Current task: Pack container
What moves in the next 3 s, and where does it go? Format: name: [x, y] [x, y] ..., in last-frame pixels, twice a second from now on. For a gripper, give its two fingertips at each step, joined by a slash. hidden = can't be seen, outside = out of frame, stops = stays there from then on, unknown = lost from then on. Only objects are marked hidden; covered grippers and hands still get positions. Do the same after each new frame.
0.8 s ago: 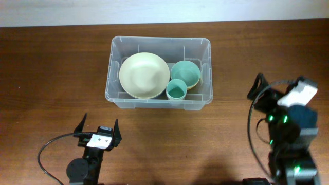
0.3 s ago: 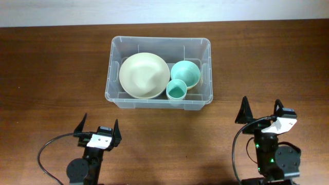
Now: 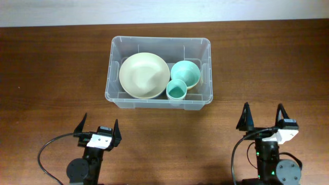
robot's right gripper: [247, 103]/[276, 104] [240, 106]/[269, 105] [233, 110]/[260, 110] [231, 113]/[258, 112] stops

